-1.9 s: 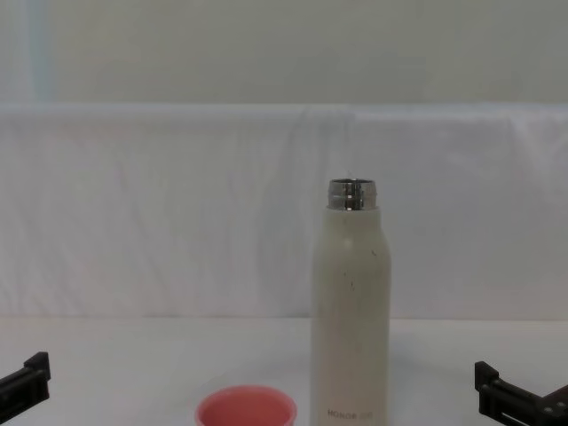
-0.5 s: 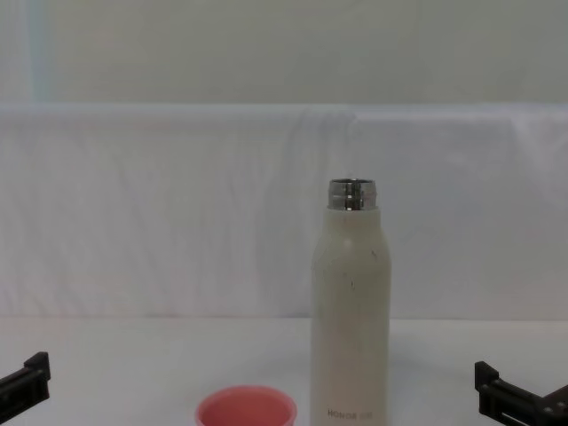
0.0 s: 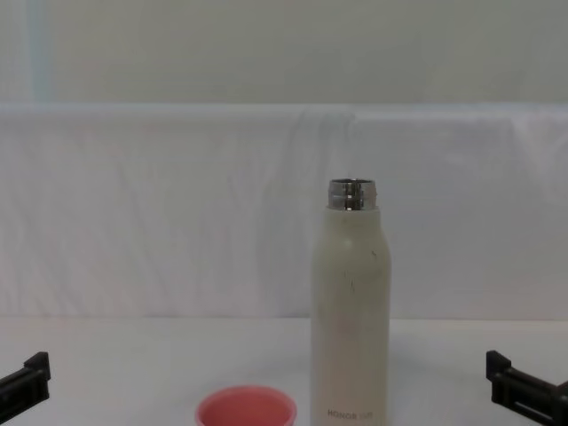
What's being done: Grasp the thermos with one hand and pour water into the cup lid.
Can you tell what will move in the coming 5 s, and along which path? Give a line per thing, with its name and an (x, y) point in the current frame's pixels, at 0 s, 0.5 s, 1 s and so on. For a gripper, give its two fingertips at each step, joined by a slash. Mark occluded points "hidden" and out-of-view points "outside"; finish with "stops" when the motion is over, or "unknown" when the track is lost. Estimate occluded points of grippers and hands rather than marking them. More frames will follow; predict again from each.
robot's right gripper: (490, 351)/outside (461, 338)/(544, 324) (428, 328)/(500, 312) (395, 321)/(462, 305) (373, 319)/(438, 304) (359, 314)/(422, 300) (342, 306)/(404, 293) (329, 302)/(390, 289) (318, 302)/(378, 289) (310, 300)/(370, 287) (307, 298)/(368, 286)

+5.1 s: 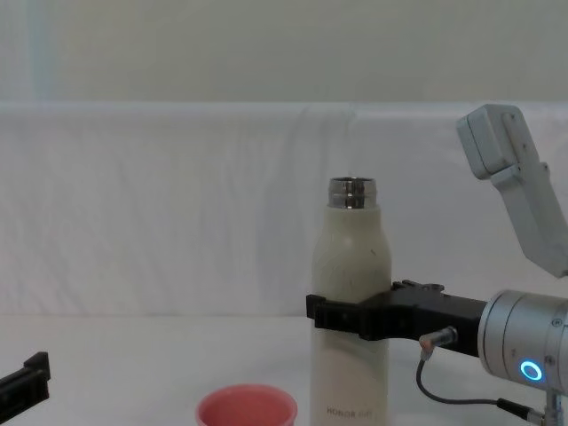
cream thermos bottle: (351, 321) (351, 321) (351, 321) (375, 310) (408, 306) (417, 317) (403, 337) (399, 350) (398, 348) (396, 343) (394, 337)
robot's right gripper: (307, 298)/(367, 286) (309, 298)/(367, 286) (309, 298)/(367, 286) (331, 286)/(391, 274) (360, 289)/(419, 259) (372, 318)/(425, 264) (361, 360)/(399, 287) (364, 389)/(387, 305) (369, 379)/(389, 295) (368, 361)/(382, 275) (370, 375)/(379, 286)

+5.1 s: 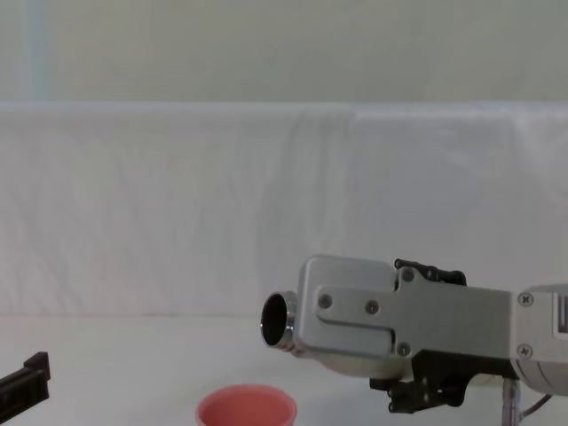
robot's right gripper: (370, 376)/(378, 287) (373, 385)/(379, 294) (375, 386)/(376, 294) (375, 382)/(373, 291) (374, 382)/(371, 290) (377, 382)/(370, 290) (379, 383)/(370, 292) (379, 381)/(368, 290) stops

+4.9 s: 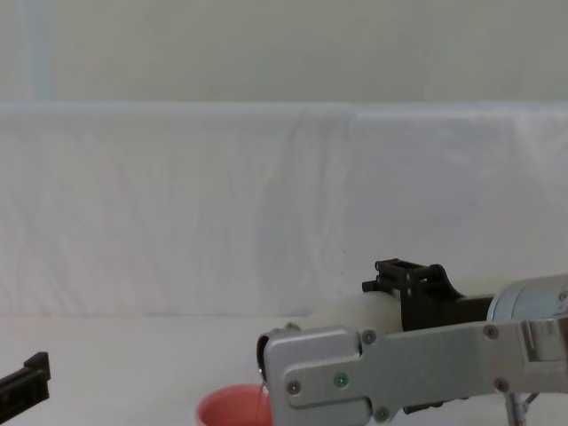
cream thermos bottle: (386, 335) (385, 335) (384, 335) (384, 335) (388, 327) (397, 309) (406, 291) (425, 276) (446, 261) (439, 267) (409, 278)
robot's right gripper: (380, 378)/(367, 288) (380, 378)/(366, 288) (379, 379)/(365, 289) (380, 378)/(366, 288) (379, 376)/(365, 287) (379, 368)/(368, 278) (382, 336)/(386, 245) (399, 296)/(435, 216) (399, 272)/(453, 213) (394, 263)/(456, 233) (367, 261)/(428, 247)

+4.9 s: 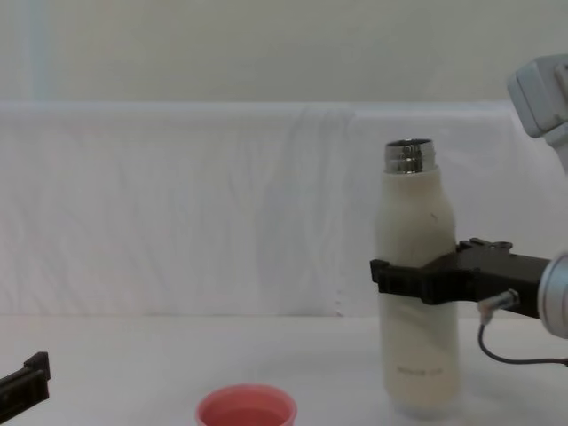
cream thermos bottle: (416, 278) (380, 280) (363, 289) (352, 297) (349, 302) (347, 303) (348, 303) (348, 304) (349, 304) (352, 304) (353, 307)
robot's right gripper: (373, 263)/(434, 246) (339, 261)/(398, 255) (318, 268)/(376, 264) (314, 276)/(372, 273) (310, 282)/(368, 276) (308, 285)/(366, 278) (308, 288)/(368, 281) (308, 287)/(368, 280) (308, 285)/(369, 278) (318, 285)/(379, 278) (327, 288)/(389, 281)

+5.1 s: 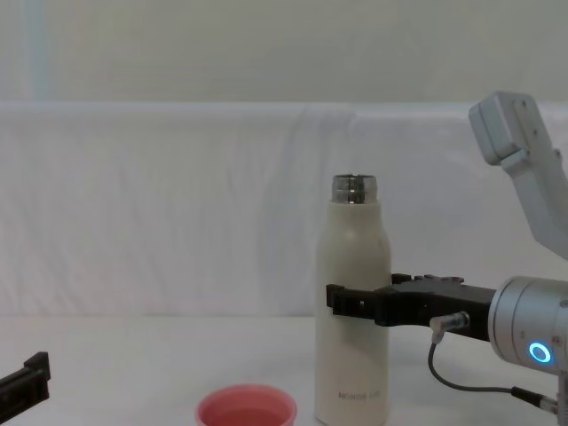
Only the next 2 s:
robot's right gripper: (328, 288)/(390, 280) (327, 294)/(393, 284) (329, 318)/(399, 303) (316, 347)/(386, 329) (314, 349)/(385, 331)

